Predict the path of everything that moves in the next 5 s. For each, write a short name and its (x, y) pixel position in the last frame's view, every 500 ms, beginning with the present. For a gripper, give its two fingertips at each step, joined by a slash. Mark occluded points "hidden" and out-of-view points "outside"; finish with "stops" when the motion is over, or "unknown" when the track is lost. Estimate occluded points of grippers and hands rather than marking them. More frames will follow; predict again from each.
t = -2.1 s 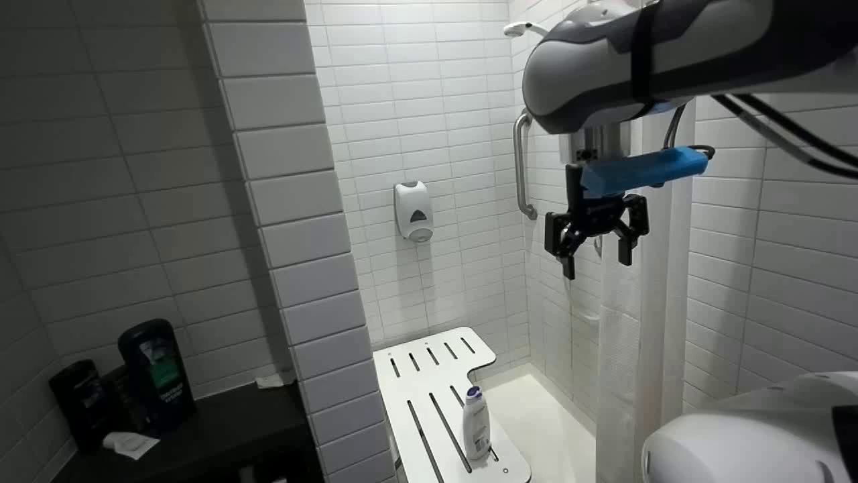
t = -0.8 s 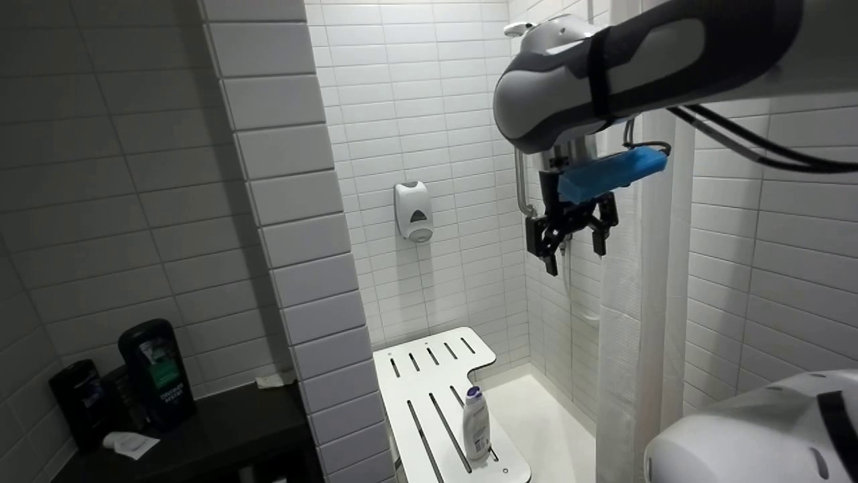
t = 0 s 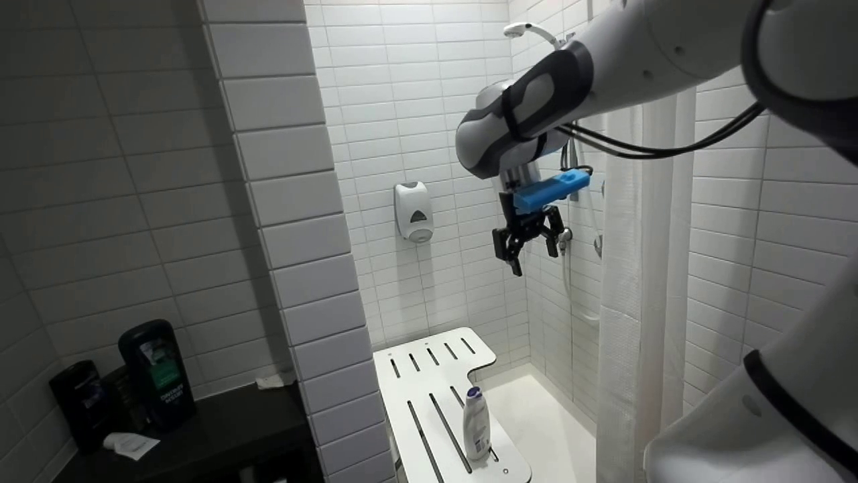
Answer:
gripper: (551, 257)/(518, 275) (545, 264)/(514, 280) (542, 263)/(512, 279) (538, 271)/(513, 289) (531, 286)/(513, 303) (529, 306)/(516, 321) (532, 316)/(520, 330) (531, 331)/(524, 344) (530, 367)/(531, 378) (528, 367)/(530, 378) (512, 369)/(516, 379)

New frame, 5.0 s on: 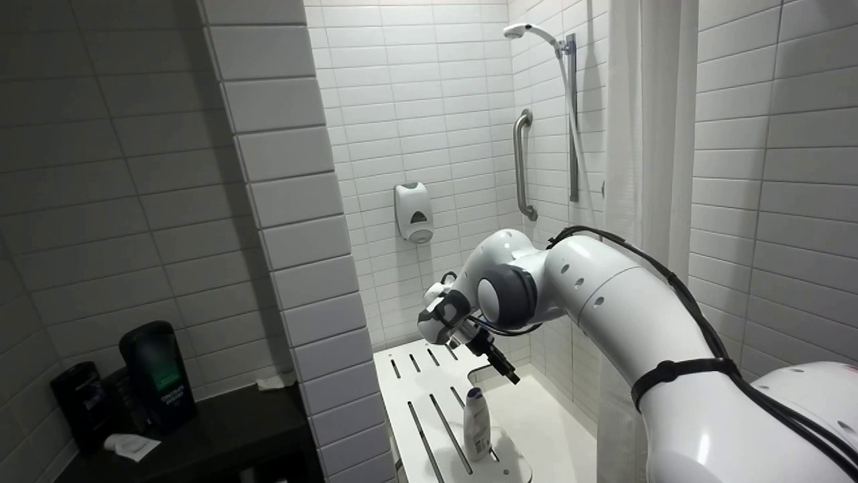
gripper: (512, 369)/(516, 379) (489, 362)/(502, 370) (492, 362)/(512, 369) (492, 364)/(512, 371) (480, 372)/(501, 380) (476, 369)/(500, 378) (477, 370)/(501, 380) (476, 371)/(500, 380) (472, 379)/(496, 388) (482, 393)/(507, 401) (476, 392)/(501, 399)

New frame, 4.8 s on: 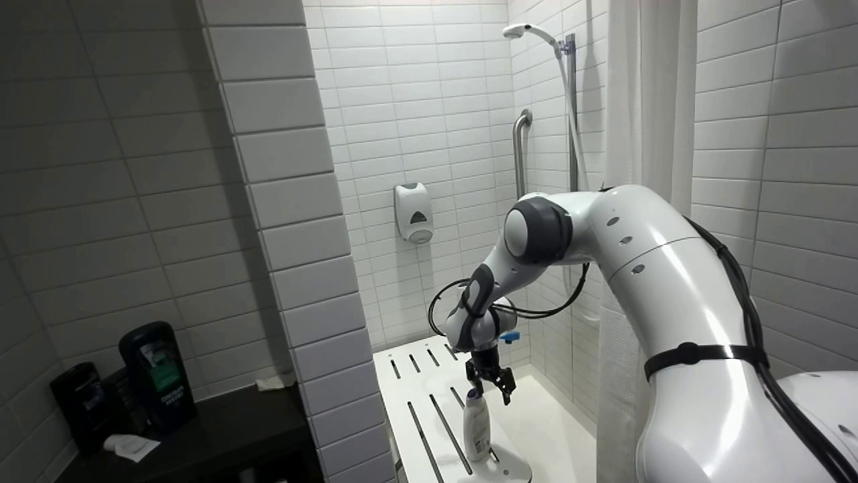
gripper: (481, 392)/(505, 401) (470, 388)/(495, 395) (461, 372)/(486, 378) (453, 367)/(478, 375) (455, 376)/(478, 387) (457, 376)/(478, 389) (463, 380)/(483, 395) (467, 387)/(487, 401) (467, 391)/(488, 405) stops

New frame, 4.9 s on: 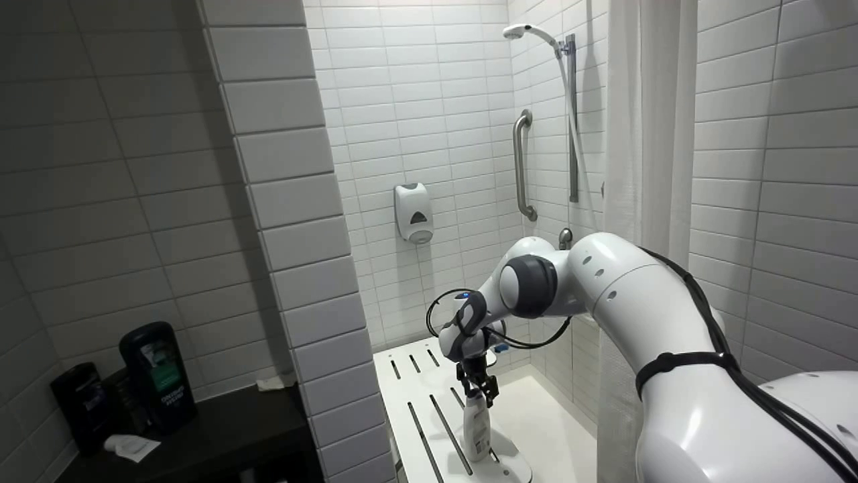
white body wash bottle with blue cap: (476, 425) (476, 425) (476, 425) (477, 425) (477, 422) (466, 399) (459, 369) (455, 360) (458, 360) (448, 346) (436, 315)
gripper: (467, 391)/(488, 403) (466, 396)/(487, 407) (469, 401)/(481, 407) (473, 403)/(483, 408) (472, 399)/(481, 404) (459, 376)/(467, 382) (453, 343)/(460, 350) (449, 335)/(456, 345) (454, 337)/(461, 347) (443, 321)/(450, 332) (430, 288)/(437, 299)

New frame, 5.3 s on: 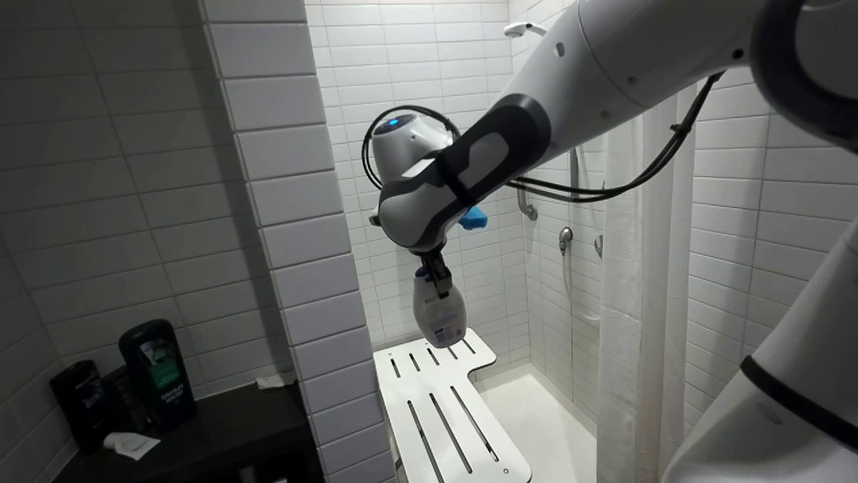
white body wash bottle with blue cap: (438, 309) (452, 335) (459, 357) (452, 384) (430, 407) (406, 423) (388, 447) (345, 461) (291, 466) (250, 459) (242, 453)
gripper: (434, 283)/(442, 295) (447, 309)/(456, 322) (453, 329)/(464, 344) (444, 355)/(457, 369) (418, 379)/(435, 389) (387, 398)/(405, 404) (369, 422)/(388, 424) (332, 453)/(352, 452) (273, 446)/(295, 443) (224, 435)/(248, 433) (228, 437)/(252, 435)

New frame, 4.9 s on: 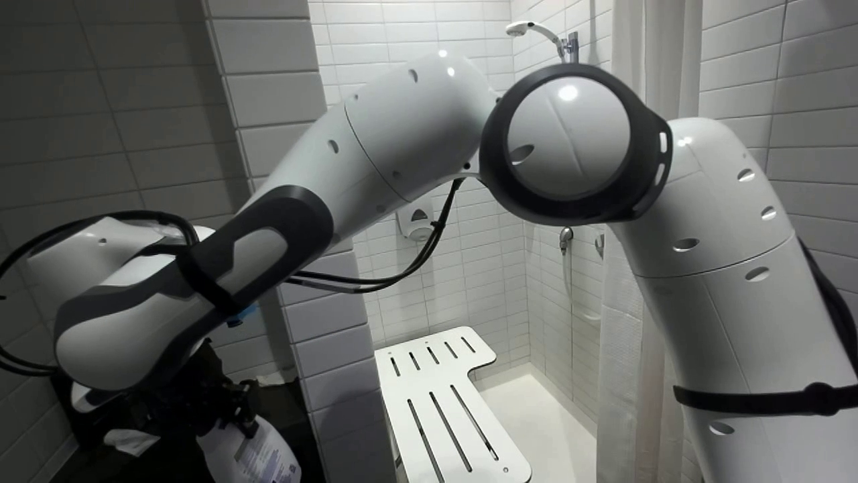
white body wash bottle with blue cap: (248, 453) (223, 451) (199, 448) (163, 430) (145, 392) (150, 363) (154, 348) (175, 336) (200, 356) (209, 367) (208, 370)
gripper: (227, 435)/(251, 433) (222, 441)/(245, 439) (192, 431)/(217, 431) (145, 400)/(171, 401) (126, 358)/(152, 361) (132, 331)/(157, 337) (140, 314)/(161, 323) (164, 300)/(180, 311) (193, 328)/(207, 337) (201, 333)/(215, 343) (203, 338)/(215, 347)

